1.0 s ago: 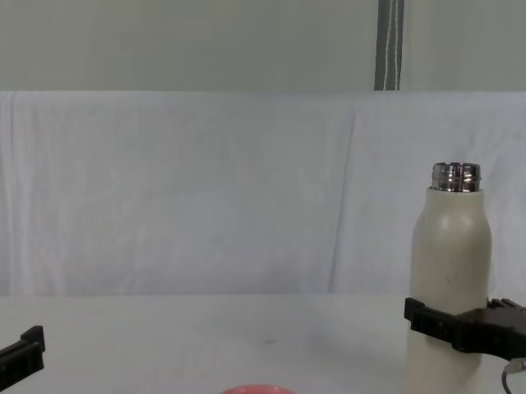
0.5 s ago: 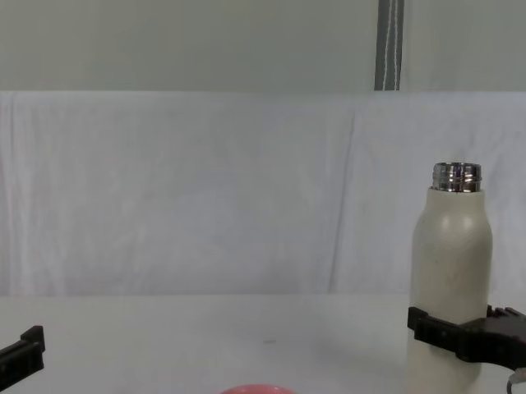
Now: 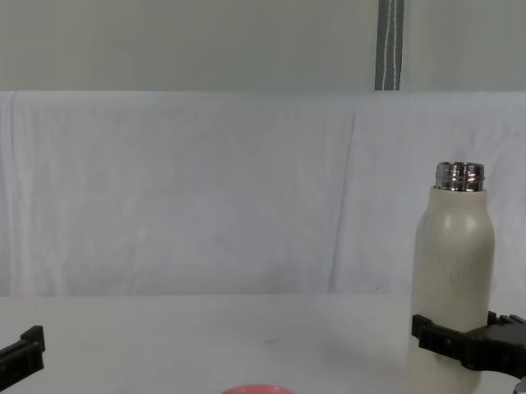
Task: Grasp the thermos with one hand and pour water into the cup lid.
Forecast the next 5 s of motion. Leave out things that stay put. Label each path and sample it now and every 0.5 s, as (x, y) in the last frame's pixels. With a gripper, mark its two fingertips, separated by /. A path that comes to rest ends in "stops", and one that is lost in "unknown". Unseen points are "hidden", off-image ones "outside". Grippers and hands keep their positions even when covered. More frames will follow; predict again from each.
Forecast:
robot's right gripper: (414, 316)/(474, 313) (417, 317)/(477, 314) (417, 317)/(478, 314) (418, 314)/(479, 310) (420, 312)/(481, 307) (428, 311)/(489, 304) (433, 315)/(496, 307) (437, 314)/(499, 305) (444, 307)/(508, 297) (451, 293)/(517, 283) (437, 300)/(504, 289)

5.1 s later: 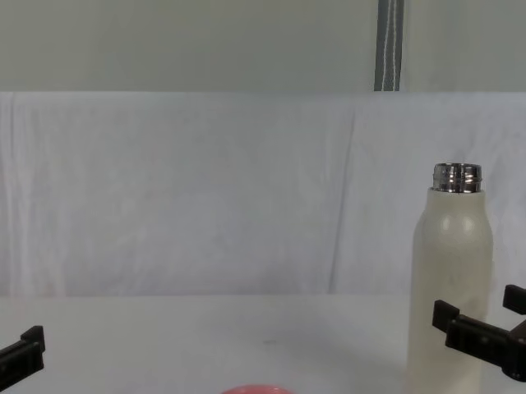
robot's right gripper: (434, 302)/(501, 291) (417, 317)/(484, 307) (406, 311)/(474, 303) (406, 304)/(474, 297) (401, 299)/(469, 291) (386, 321)/(454, 302) (386, 333)/(453, 311) stops

